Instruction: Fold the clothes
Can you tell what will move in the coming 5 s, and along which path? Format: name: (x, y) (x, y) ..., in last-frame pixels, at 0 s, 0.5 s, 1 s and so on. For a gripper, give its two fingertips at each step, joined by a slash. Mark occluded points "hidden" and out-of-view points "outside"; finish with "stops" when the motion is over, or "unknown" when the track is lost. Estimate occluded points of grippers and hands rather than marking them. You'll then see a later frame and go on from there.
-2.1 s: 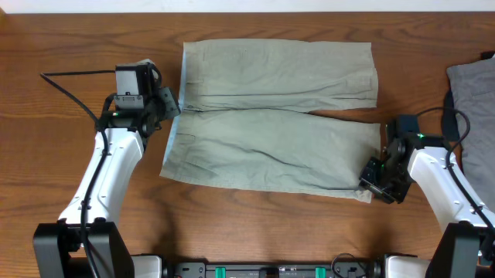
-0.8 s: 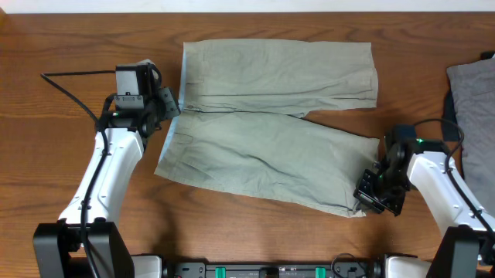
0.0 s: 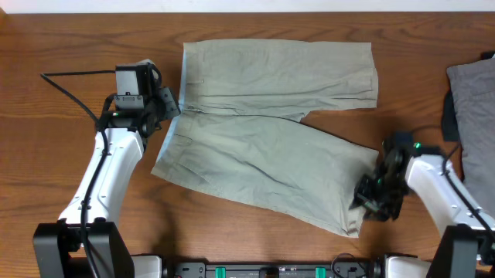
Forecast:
khaki shorts: (275, 126) (275, 126) (275, 126) (284, 123) stops
robot's left gripper: (162, 100)/(171, 97) (172, 102)/(176, 101) (183, 124)/(186, 123) (173, 129)/(173, 129) (177, 133)/(178, 132) (165, 157)/(178, 153) (171, 175)/(185, 170) (175, 177)/(190, 172) (177, 179)/(190, 175) (180, 182)/(186, 180) (182, 192)/(184, 191)
robot's right gripper: (350, 208)/(363, 216) (369, 168)/(369, 168) (365, 168)/(365, 168) (382, 147)/(382, 147) (384, 146)/(385, 146) (383, 145)/(385, 146) stops

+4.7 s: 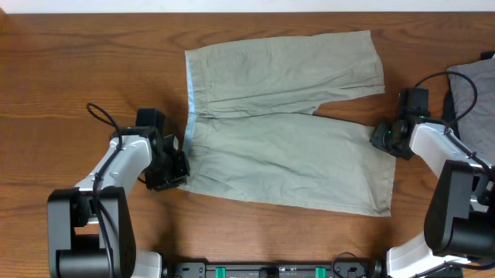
khaki shorts: (287, 122) (288, 125) (288, 126) (292, 128) (292, 128) (292, 128) (293, 129) (294, 130) (295, 131) stops
robot's left gripper: (182, 184)/(185, 183) (180, 193)/(182, 193) (176, 200)/(180, 198) (168, 136)/(176, 133) (190, 83)/(197, 81) (198, 93)/(204, 92) (196, 93)/(201, 91) (196, 72)/(199, 71) (206, 78)/(210, 77) stops
robot's right gripper: (381, 143)/(386, 146) (381, 143)/(386, 146) (380, 143)/(387, 147) (375, 129)/(395, 139) (383, 86)/(394, 90) (379, 82)/(389, 84) (383, 94)/(386, 95) (387, 103)/(393, 104) (387, 103)/(393, 105) (395, 109)/(402, 111) (397, 108)/(408, 112)

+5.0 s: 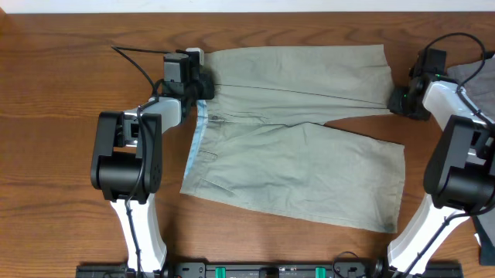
khaki shorts: (298, 134) (298, 134) (298, 134) (298, 134) (298, 133) (303, 125) stops
robot's left gripper: (205, 79)/(209, 79) (179, 42)/(184, 41) (174, 113)/(179, 112) (172, 141)/(178, 139) (175, 144)/(181, 142) (170, 142)/(177, 140) (165, 139)/(175, 136) (166, 139)/(176, 135) (166, 141)/(176, 138) (165, 162)/(175, 157) (170, 191)/(189, 176)
robot's right gripper: (397, 108)/(408, 112) (400, 109)/(427, 119) (394, 129)/(416, 142) (370, 176)/(385, 188) (381, 168)/(392, 175) (388, 135)/(401, 144) (386, 148)/(410, 163) (401, 184)/(416, 200) (400, 194)/(412, 210) (405, 203)/(405, 203) (405, 202)/(405, 202)

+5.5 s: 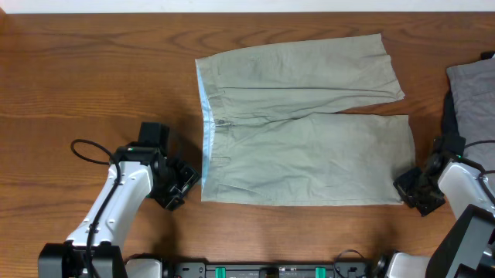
khaki shorts: (303, 125) (303, 125) (303, 125) (303, 125) (303, 125) (303, 126) (302, 127) (295, 133) (287, 138) (290, 121) (289, 109)
robot's left gripper: (184, 200)/(199, 182) (199, 198)/(214, 184) (199, 201)/(212, 185) (204, 204)/(216, 187) (204, 204)/(214, 189) (212, 197)/(213, 195) (212, 198)/(213, 198) (198, 210)/(198, 209) (189, 217)/(190, 217) (184, 167)/(185, 166) (171, 107)/(172, 107)
robot's right gripper: (405, 200)/(405, 200) (405, 200)/(405, 200) (405, 200)/(405, 200) (405, 200)/(405, 200) (405, 199)/(406, 201) (405, 200)/(405, 201) (401, 202)/(401, 202) (408, 197)/(408, 197) (419, 188)/(419, 188) (438, 137)/(438, 137) (404, 84)/(404, 84)

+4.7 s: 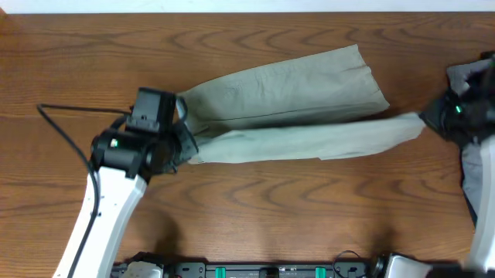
khaki shorts: (292, 113) (287, 106) (281, 102) (275, 101) (273, 99) (266, 98) (260, 97) (260, 97) (264, 102) (277, 121) (277, 121)
robot's left gripper: (183, 147)/(184, 147) (172, 96)/(173, 95) (171, 87)/(172, 86) (168, 84)/(169, 83) (171, 84)/(172, 83) (153, 90)/(163, 83) (147, 47)/(150, 46) (170, 96)/(171, 96) (178, 121)/(179, 121) (188, 127)/(189, 127) (183, 104)/(183, 104)
robot's right gripper: (425, 113)/(425, 113) (399, 75)/(399, 75) (388, 58)/(388, 58) (365, 56)/(365, 56) (357, 55)/(357, 55) (355, 47)/(377, 53) (352, 47)/(370, 50) (326, 80)/(326, 80) (333, 105)/(333, 105) (348, 124)/(348, 124) (350, 105)/(350, 105)

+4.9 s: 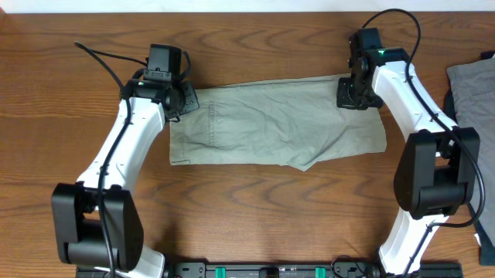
khaki shorts: (277, 121) (277, 121) (277, 121) (277, 121) (277, 121) (279, 121) (281, 121) (284, 123) stops
robot's left gripper: (182, 102)/(182, 102) (189, 96)/(189, 95) (193, 97)/(194, 97) (187, 80)/(188, 80) (183, 120)/(184, 120) (185, 137)/(186, 137) (181, 141)/(182, 140) (173, 120)/(174, 120) (194, 107)/(195, 107) (200, 97)/(200, 97) (194, 84)/(195, 84)
robot's right gripper: (351, 105)/(351, 105) (342, 87)/(342, 87) (339, 81)/(344, 82) (341, 79)/(345, 80) (335, 129)/(335, 129) (336, 146)/(336, 146) (338, 148)/(341, 149) (342, 147)/(348, 149) (341, 107)/(347, 108) (348, 92)/(358, 94) (348, 84)/(361, 86)

